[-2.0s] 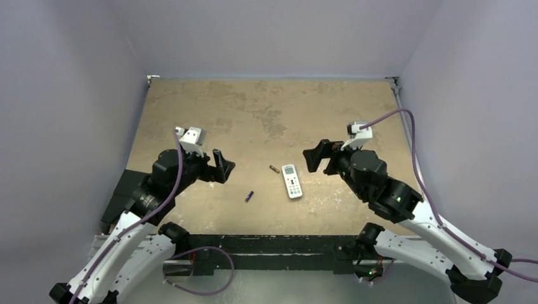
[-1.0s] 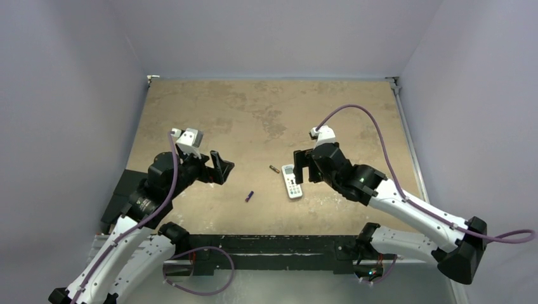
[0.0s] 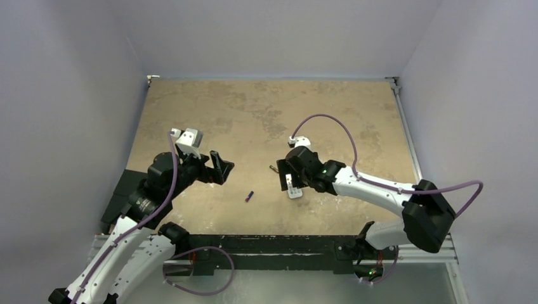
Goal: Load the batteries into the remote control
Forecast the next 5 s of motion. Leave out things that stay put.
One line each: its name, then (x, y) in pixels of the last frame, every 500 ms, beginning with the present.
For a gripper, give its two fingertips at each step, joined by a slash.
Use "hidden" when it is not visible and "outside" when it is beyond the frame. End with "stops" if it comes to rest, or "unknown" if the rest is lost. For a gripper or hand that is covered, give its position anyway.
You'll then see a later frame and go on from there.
white remote control: (292, 181) (292, 181) (292, 181) (292, 181) (292, 181) (293, 182) (289, 181) (279, 182) (260, 198) (255, 199) (254, 198)
robot's left gripper: (210, 156)/(233, 163) (210, 156)/(233, 163) (210, 156)/(233, 163) (210, 156)/(233, 164) (210, 157)/(233, 164) (210, 157)/(233, 164) (213, 157)/(235, 164) (224, 163)/(244, 168) (229, 177)/(247, 180) (235, 193)/(248, 195) (243, 197)/(250, 198)
robot's right gripper: (283, 182)/(305, 177) (283, 186)/(304, 182) (282, 185)/(302, 181) (282, 186)/(301, 183) (284, 187)/(300, 184) (286, 188)/(299, 185) (288, 186)/(302, 184) (277, 193)/(288, 186) (263, 210)/(270, 196) (260, 210)/(266, 195) (258, 209)/(263, 193)

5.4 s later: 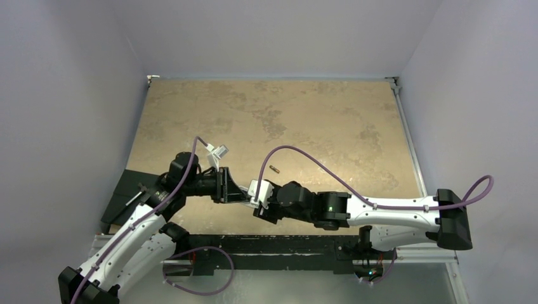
white remote control: (253, 197) (254, 197) (254, 194) (254, 190) (255, 189) stops
robot's left gripper: (246, 198)/(249, 198) (247, 197)/(250, 198) (250, 196)/(252, 195) (252, 191)/(254, 189) (254, 191)/(255, 188) (254, 191)/(254, 188) (254, 195)/(254, 192) (254, 195)/(254, 190) (253, 197)/(254, 187) (249, 182)/(253, 181) (233, 174)/(246, 180)
robot's right gripper: (256, 209)/(261, 193) (257, 209)/(262, 193) (258, 210)/(269, 182) (263, 203)/(276, 177) (261, 206)/(270, 179) (262, 202)/(269, 180) (266, 196)/(270, 182) (266, 193)/(268, 188) (269, 192)/(271, 186) (272, 195)/(275, 189) (274, 188)/(278, 182)

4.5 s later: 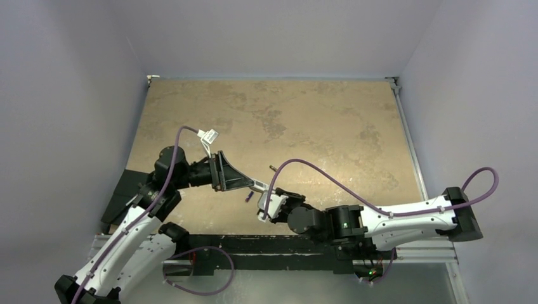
white remote control: (255, 185) (258, 188) (262, 191) (264, 194) (260, 198) (260, 198) (261, 197) (257, 192) (254, 185) (252, 180) (253, 179)
grey battery cover: hidden hidden hidden (272, 199) (268, 202) (268, 202) (270, 201) (268, 194) (265, 186) (264, 179) (265, 179)
robot's left gripper: (248, 181)/(253, 181) (233, 174)/(246, 180) (238, 180)/(251, 188) (246, 184)/(254, 193) (250, 190)/(253, 195) (251, 193)/(252, 196) (251, 192)/(252, 195) (250, 187)/(251, 188) (245, 181)/(246, 182) (243, 177)/(245, 178) (244, 177)/(245, 177)
robot's right gripper: (272, 196)/(275, 189) (273, 188)/(277, 182) (270, 195)/(273, 190) (266, 207)/(267, 202) (262, 207)/(262, 203) (263, 207)/(262, 204) (263, 206)/(263, 202) (272, 192)/(275, 184) (280, 188)/(285, 180) (278, 191)/(281, 184) (276, 185)/(278, 178)

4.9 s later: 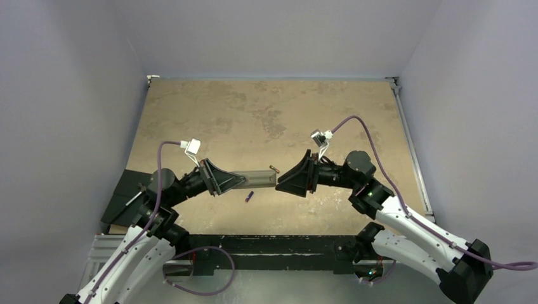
robot's right gripper: (276, 186)/(278, 179) (274, 183)/(276, 177) (270, 183)/(272, 177) (265, 182)/(270, 175) (264, 181)/(271, 175) (265, 181)/(272, 175) (264, 181)/(272, 174) stops

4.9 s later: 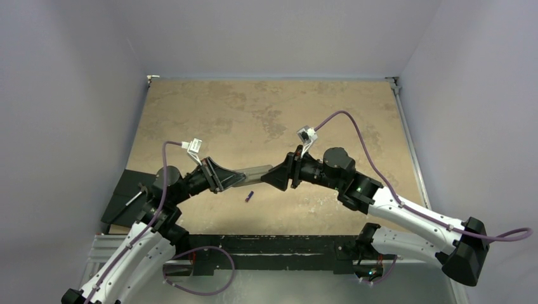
white remote control: (252, 175) (253, 177) (253, 178) (253, 181) (252, 183) (251, 185) (251, 186) (250, 186) (249, 186) (248, 184) (251, 189)
grey battery cover: (264, 174) (264, 175) (264, 177) (264, 180) (264, 182) (263, 184) (264, 185) hidden (301, 188) (301, 188) hidden
robot's right gripper: (261, 179)/(268, 172) (258, 181)/(265, 175) (259, 181)/(267, 175) (260, 181)/(269, 176) (260, 185)/(269, 180) (259, 185)/(269, 180) (261, 184)/(271, 180) (262, 184)/(273, 181) (264, 185)/(275, 182) (271, 184)/(283, 179) (280, 185)/(292, 180)

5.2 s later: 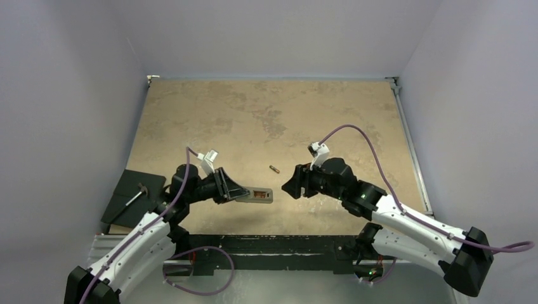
white remote control: (252, 195) (254, 207) stops
robot's left gripper: (246, 193)/(248, 191) (248, 205)/(250, 203) (250, 205)/(253, 203) (243, 209)/(252, 205) (236, 207)/(248, 201) (228, 198)/(242, 192) (227, 192)/(242, 188) (225, 192)/(240, 189) (225, 195)/(241, 191) (225, 208)/(245, 201) (229, 220)/(248, 209)
robot's right gripper: (282, 187)/(295, 182) (285, 191)/(297, 186) (284, 193)/(298, 189) (283, 193)/(297, 189) (281, 191)/(295, 185) (275, 179)/(289, 172) (270, 175)/(282, 168) (271, 171)/(280, 165) (274, 171)/(280, 167) (275, 171)/(275, 171) (278, 170)/(278, 170)

